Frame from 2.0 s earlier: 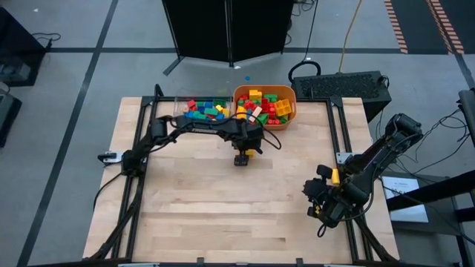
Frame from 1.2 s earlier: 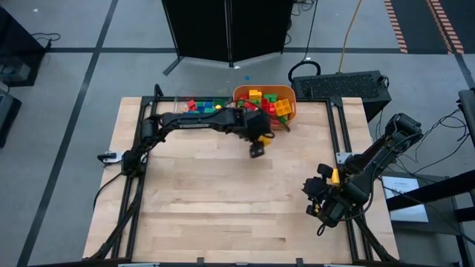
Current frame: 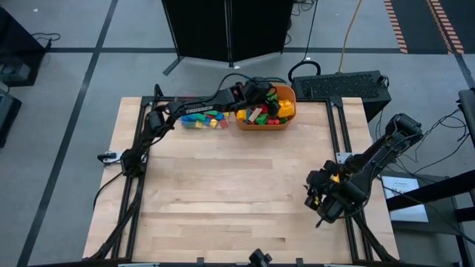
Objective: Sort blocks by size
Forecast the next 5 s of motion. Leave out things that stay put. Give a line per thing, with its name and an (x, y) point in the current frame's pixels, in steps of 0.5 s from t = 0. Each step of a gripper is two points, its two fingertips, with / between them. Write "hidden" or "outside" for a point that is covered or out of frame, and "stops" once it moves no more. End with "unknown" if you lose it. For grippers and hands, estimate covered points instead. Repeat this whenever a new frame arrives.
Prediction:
yellow cylinder block: (335, 177) hidden (335, 173) (335, 172) hidden hidden hidden hidden (298, 162) (296, 166) (293, 174)
robot's left gripper: (268, 91)/(279, 101) (256, 65)/(268, 77) (238, 56)/(249, 72) (235, 60)/(245, 77) (233, 60)/(243, 77) (227, 62)/(237, 79) (223, 59)/(234, 74) (223, 59)/(234, 75) (222, 61)/(233, 76) (221, 63)/(231, 79) (219, 75)/(228, 90)
robot's right gripper: (304, 184)/(309, 176) (334, 177)/(335, 177) (333, 182)/(333, 182) (338, 181)/(338, 181) (335, 184)/(335, 184) (306, 180)/(306, 180) (326, 169)/(326, 169) (331, 169)/(331, 169) (296, 175)/(296, 175) (303, 157)/(303, 157) (305, 172)/(305, 172)

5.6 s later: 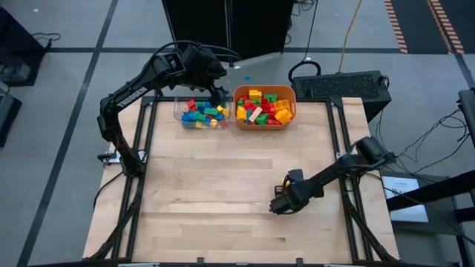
yellow cylinder block: (289, 183) (280, 181) (276, 165) (270, 155) (267, 146) (265, 139) hidden hidden hidden hidden (276, 127)
robot's left gripper: (219, 78)/(228, 92) (220, 82)/(228, 97) (222, 82)/(232, 96) (223, 93)/(233, 107) (252, 141)/(256, 156) (259, 147)/(261, 163) (264, 129)/(268, 144) (259, 129)/(263, 143) (262, 143)/(265, 152) (266, 153)/(268, 158) (269, 126)/(272, 131)
robot's right gripper: (299, 188)/(299, 188) (285, 182)/(285, 182) (262, 179)/(262, 179) (300, 165)/(300, 165) (310, 156)/(310, 156) (313, 155)/(313, 155) (313, 158)/(313, 158) stops

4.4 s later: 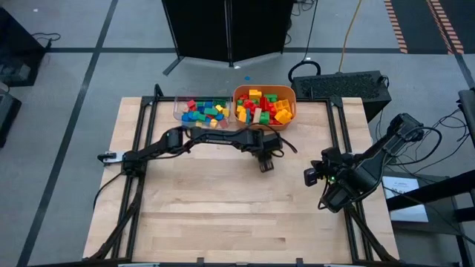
yellow cylinder block: hidden (279, 133) (262, 103) hidden hidden (240, 97) stops
robot's left gripper: (266, 151)/(267, 156) (271, 137)/(273, 142) (255, 93)/(259, 97) (245, 95)/(251, 100) (239, 95)/(249, 106) (218, 46)/(229, 60) (147, 45)/(153, 65) (154, 94)/(152, 110) (148, 115)/(142, 131) (170, 126)/(165, 140) (174, 143)/(166, 159)
robot's right gripper: (313, 160)/(313, 160) (313, 160)/(313, 160) (313, 160)/(313, 160) (313, 160)/(313, 160) (309, 147)/(309, 147) (336, 104)/(336, 104) (348, 102)/(348, 102) (335, 142)/(335, 142) (338, 136)/(338, 135) (317, 150)/(317, 149) (316, 176)/(316, 175)

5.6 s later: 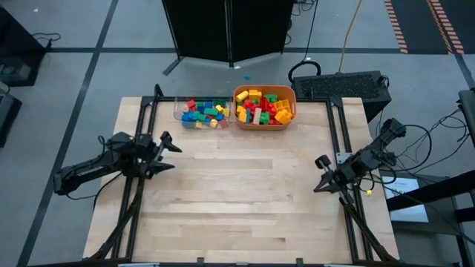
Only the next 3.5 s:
robot's left gripper: (183, 152)/(175, 167) (185, 135)/(186, 148) stops
robot's right gripper: (315, 192)/(314, 191) (313, 193)/(313, 192) (312, 193)/(312, 192) (312, 193)/(312, 193) (343, 217)/(342, 217) (385, 221)/(385, 221) stops

